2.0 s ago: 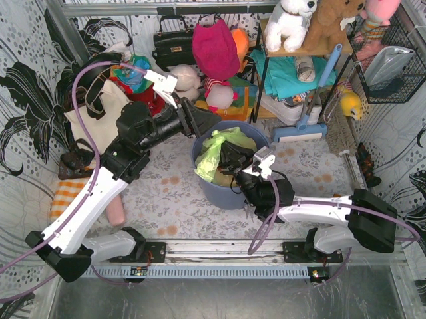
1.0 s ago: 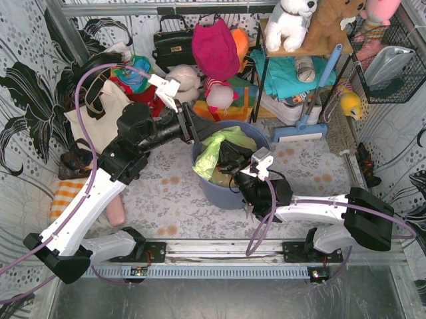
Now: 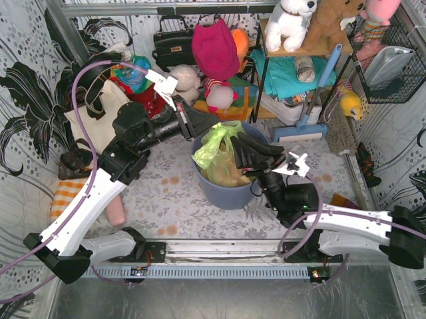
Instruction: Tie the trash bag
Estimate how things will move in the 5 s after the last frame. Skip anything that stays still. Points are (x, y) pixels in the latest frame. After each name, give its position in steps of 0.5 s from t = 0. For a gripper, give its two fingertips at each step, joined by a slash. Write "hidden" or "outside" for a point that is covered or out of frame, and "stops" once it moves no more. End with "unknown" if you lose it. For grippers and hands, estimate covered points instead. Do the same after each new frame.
robot's left gripper: (219, 118)/(219, 118) (223, 110)/(223, 110) (226, 112)/(226, 112) (226, 120)/(226, 120) (223, 119)/(223, 119) (219, 113)/(219, 113) (207, 115)/(207, 115) (199, 113)/(199, 113) (223, 92)/(223, 92) (235, 93)/(235, 93) (216, 92)/(229, 96)
robot's right gripper: (233, 136)/(237, 133) (223, 154)/(233, 145) (208, 156)/(218, 150) (205, 150)/(209, 149) (214, 155)/(214, 155) (232, 158)/(232, 158) (263, 143)/(263, 143) (258, 152)/(258, 152) (213, 189)/(213, 189) (207, 204)/(207, 204) (212, 192)/(212, 192)

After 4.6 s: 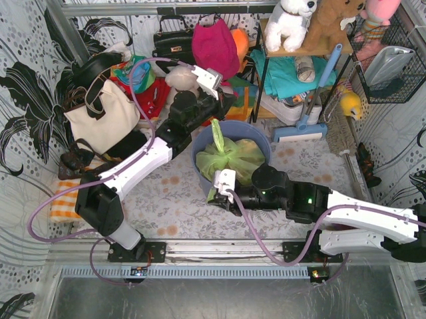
robot's left gripper: (235, 95)/(235, 95) (210, 93)/(224, 96) (210, 121)/(223, 122) (214, 127)/(219, 127) (230, 104)/(230, 104) (239, 116)/(239, 116) (240, 120)/(240, 120) (240, 123)/(240, 123) (238, 121)/(238, 121) (237, 121)/(237, 121) (239, 109)/(239, 109)
robot's right gripper: (208, 202)/(208, 202) (212, 190)/(212, 190) (211, 189)/(211, 189) (210, 183)/(210, 183) (207, 187)/(207, 187) (211, 205)/(211, 205) (223, 199)/(225, 177) (211, 180)/(211, 169) (215, 169)/(215, 169) (221, 162)/(221, 162) (222, 169)/(222, 169)

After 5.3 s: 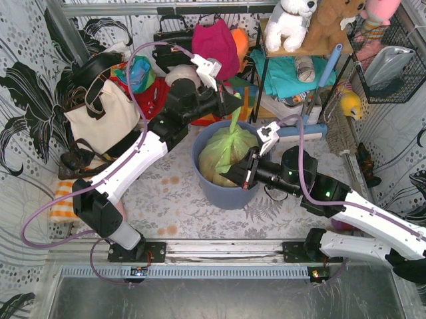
robot's left gripper: (241, 99)/(241, 99) (243, 91)/(243, 91) (241, 104)/(241, 104) (242, 108)/(242, 108) (241, 120)/(241, 120) (241, 123)/(241, 123) (241, 123)/(241, 123) (241, 123)/(241, 123) (240, 117)/(240, 117) (239, 107)/(239, 107) (236, 106)/(236, 106)
robot's right gripper: (220, 172)/(220, 172) (215, 179)/(215, 179) (217, 173)/(219, 172) (231, 172)/(241, 151) (234, 186)/(234, 156) (216, 186)/(213, 163) (212, 189)/(208, 164) (208, 180)/(207, 172) (212, 175)/(212, 175) (219, 189)/(219, 189) (218, 187)/(218, 187)

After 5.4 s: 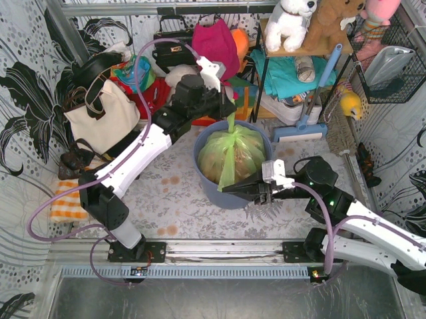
robot's left gripper: (234, 106)/(234, 106) (235, 117)/(235, 117) (235, 118)/(235, 118) (236, 118)/(236, 118) (234, 112)/(234, 112) (232, 116)/(232, 116) (234, 100)/(234, 100) (232, 116)/(232, 116) (225, 108)/(233, 111) (177, 105)/(202, 107) (145, 138)/(169, 131)
robot's right gripper: (222, 191)/(222, 191) (230, 198)/(233, 169) (222, 184)/(226, 159) (219, 175)/(220, 165) (219, 162)/(219, 162) (225, 173)/(225, 173) (226, 164)/(226, 164) (226, 181)/(226, 181) (226, 200)/(229, 172) (226, 153)/(245, 130) (267, 122)/(293, 113)

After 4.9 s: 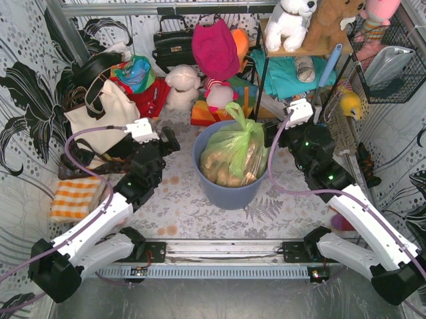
robot's left gripper: (149, 135)/(173, 130) (141, 142)/(164, 135) (179, 84)/(204, 84) (221, 110)/(241, 112) (221, 109)/(237, 111) (231, 102)/(231, 102) (211, 110)/(229, 112) (213, 120)/(231, 121) (205, 118)/(223, 120) (208, 121)/(227, 127) (222, 116)/(227, 118)
robot's right gripper: (264, 124)/(290, 115) (260, 134)/(283, 118) (254, 145)/(264, 139) (251, 158)/(257, 159) (233, 169)/(234, 169) (238, 172)/(238, 172) (239, 173)/(239, 173) (232, 169)/(232, 169) stops

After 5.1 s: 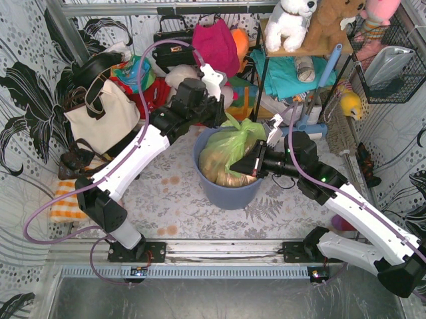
robot's left gripper: (223, 116)/(226, 117) (224, 102)/(224, 102) (228, 104)/(228, 104) (224, 107)/(225, 108) (206, 93)/(231, 99) (159, 116)/(185, 113) (140, 153)/(163, 146) (130, 157)/(152, 150) (135, 153)/(157, 150) stops
robot's right gripper: (230, 167)/(230, 167) (228, 169)/(228, 169) (225, 178)/(225, 178) (227, 193)/(227, 193) (228, 179)/(231, 174) (250, 128)/(274, 124) (302, 144)/(327, 147) (310, 160)/(332, 166) (298, 156)/(320, 158) stops

